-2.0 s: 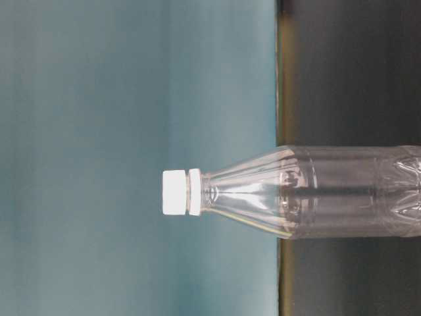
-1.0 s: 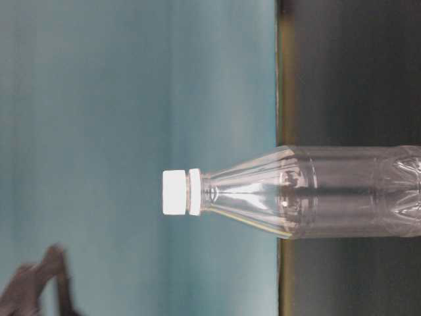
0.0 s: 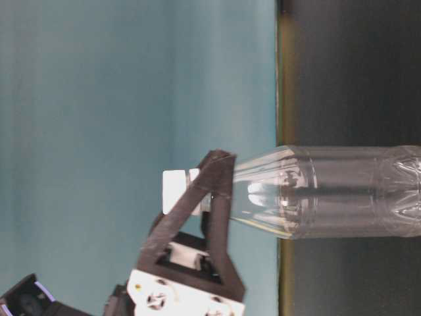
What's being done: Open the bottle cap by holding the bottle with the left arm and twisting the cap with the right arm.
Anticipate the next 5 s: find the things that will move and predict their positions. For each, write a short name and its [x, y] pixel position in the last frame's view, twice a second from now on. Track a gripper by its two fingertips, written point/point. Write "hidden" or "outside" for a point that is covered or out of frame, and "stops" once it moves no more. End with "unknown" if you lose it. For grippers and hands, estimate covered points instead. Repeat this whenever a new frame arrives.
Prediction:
clear plastic bottle: [316, 192] [316, 199] [316, 200] [316, 199] [316, 198] [316, 199] [316, 200] [316, 200] [316, 199] [316, 201] [316, 204]
white bottle cap: [174, 192] [174, 201] [174, 201] [174, 199] [174, 197] [174, 198] [174, 200] [174, 200] [174, 199] [174, 202] [174, 208]
left gripper: outside outside outside outside [91, 164]/[34, 205] [122, 170]/[84, 218] [154, 176]/[133, 231] [183, 172]/[172, 224] [185, 182]/[180, 214] [182, 198]/[183, 202] [181, 217]/[186, 194]
right gripper: [227, 153]/[214, 152] [346, 169]/[302, 189] [379, 172]/[325, 197] [382, 169]/[330, 191] [385, 166]/[333, 184] [385, 166]/[338, 182] [386, 167]/[342, 180] [386, 167]/[343, 179] [385, 166]/[343, 178] [386, 168]/[343, 179] [387, 169]/[344, 181]

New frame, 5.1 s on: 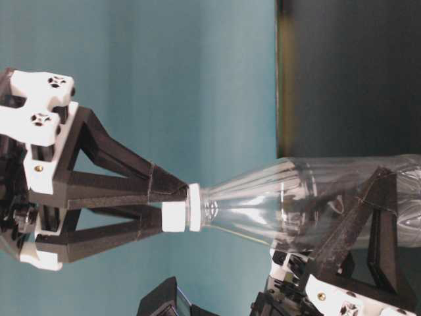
left gripper: [180, 221]/[187, 193] [181, 216]/[189, 183] [183, 216]/[199, 178] [184, 204]/[197, 185] [183, 184]/[188, 199] [182, 164]/[178, 213] [182, 162]/[176, 216] [183, 175]/[179, 210] [183, 188]/[182, 204] [181, 204]/[186, 195] [179, 214]/[189, 186]
right gripper: [387, 169]/[344, 182] [391, 165]/[347, 180] [391, 165]/[347, 179] [391, 165]/[347, 179] [392, 165]/[347, 180] [393, 165]/[348, 180] [393, 165]/[348, 180] [393, 165]/[348, 180] [393, 165]/[348, 180] [395, 166]/[349, 181] [397, 166]/[351, 181]

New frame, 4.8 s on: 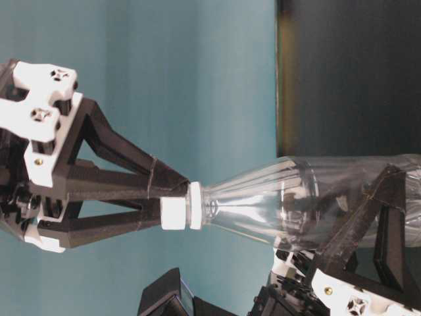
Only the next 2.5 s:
left gripper: [179, 215]/[189, 188] [179, 212]/[190, 182] [183, 216]/[199, 173] [184, 217]/[204, 172] [133, 146]/[130, 132] [127, 121]/[106, 124]
right gripper: [396, 167]/[350, 182] [399, 163]/[352, 179] [402, 161]/[354, 177] stops

